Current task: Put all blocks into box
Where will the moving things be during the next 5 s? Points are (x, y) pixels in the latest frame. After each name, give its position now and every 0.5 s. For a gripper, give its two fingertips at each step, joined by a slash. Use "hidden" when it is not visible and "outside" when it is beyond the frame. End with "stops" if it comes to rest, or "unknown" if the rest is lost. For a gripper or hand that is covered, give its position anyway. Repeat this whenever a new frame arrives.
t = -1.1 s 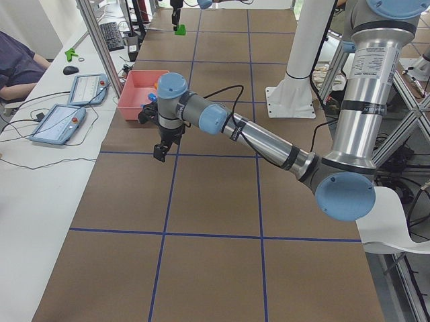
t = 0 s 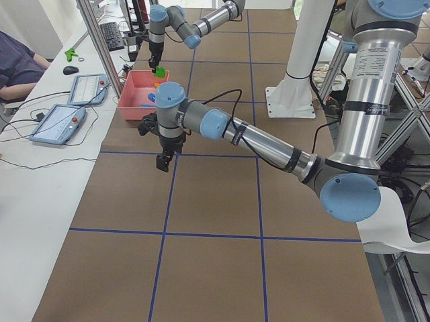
green block: (160, 72) (159, 82) (159, 88) (159, 95) stops
robot's left gripper: (166, 170)/(178, 154) (166, 172)/(179, 155) (170, 183)/(181, 165) (177, 207)/(186, 187) (191, 230)/(202, 208) (196, 241)/(204, 217) stops
robot's right gripper: (154, 71)/(157, 68) (153, 81)/(155, 78) (151, 81)/(156, 74) (158, 62)/(162, 52) (172, 43)/(174, 35) (192, 18)/(191, 12) (218, 7)/(217, 1) (229, 4)/outside (230, 4)/outside (228, 4)/outside (227, 4)/outside

